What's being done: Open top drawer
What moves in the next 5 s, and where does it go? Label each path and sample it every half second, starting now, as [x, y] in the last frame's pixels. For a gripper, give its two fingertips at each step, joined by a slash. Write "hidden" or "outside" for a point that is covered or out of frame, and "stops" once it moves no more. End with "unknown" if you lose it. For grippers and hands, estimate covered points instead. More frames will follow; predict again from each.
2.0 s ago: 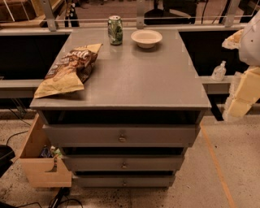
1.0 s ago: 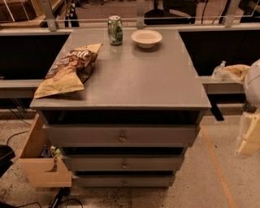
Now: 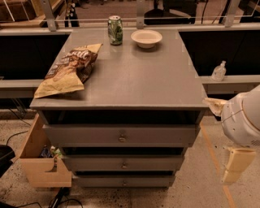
gray top drawer: [122, 129] [122, 129] [122, 129] [122, 129] [122, 129] [122, 129] [122, 129] [122, 130] [122, 130] [121, 133] [121, 136]
robot gripper: [204, 100]/[225, 183] [194, 115]/[212, 196] [182, 135]/[194, 206] [172, 134]/[183, 201] [166, 130]/[175, 191] [167, 123]/[174, 181] [167, 116]/[174, 170] [167, 120]/[171, 158] [167, 124]/[169, 146] [168, 129]/[169, 143] [168, 133]/[170, 147]

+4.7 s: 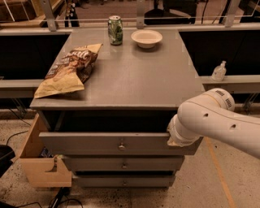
gray top drawer: [121, 134] [121, 137] [121, 138] stops
robot gripper: [168, 130]/[169, 144] [169, 135]/[170, 149] [169, 138]/[171, 152] [170, 141]/[172, 154] [172, 147]/[173, 153] [173, 143]/[175, 150] [180, 132]/[182, 139] [187, 121]/[189, 129] [182, 122]/[183, 129] [174, 122]/[175, 129] [172, 124]/[173, 130]

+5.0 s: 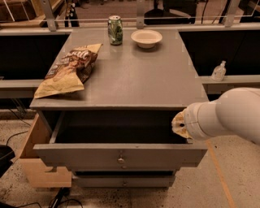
gray top drawer: [121, 140] [121, 140] [121, 140] [121, 140] [120, 142] [120, 146] [120, 150] [120, 150] [120, 150] [120, 150] [119, 152]
robot gripper: [172, 124]/[173, 130] [168, 125]/[170, 131] [168, 128]/[170, 135] [170, 133]/[172, 139] [172, 141]/[174, 147] [175, 151]/[177, 157] [178, 160]/[180, 167] [178, 164]/[181, 170] [172, 157]/[175, 163] [165, 155]/[167, 161] [158, 159]/[162, 165]

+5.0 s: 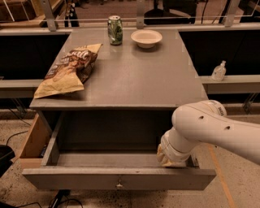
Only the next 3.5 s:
gray top drawer: [119, 152] [119, 153] [119, 156] [119, 160] [119, 167] [119, 174] [118, 178] [118, 178]
robot gripper: [158, 159]/[162, 165] [158, 160]/[162, 167] [159, 168]/[162, 173] [159, 174]/[162, 180] [159, 189]/[162, 195] [159, 201]/[162, 206] [159, 203]/[162, 206] [156, 195]/[170, 206]

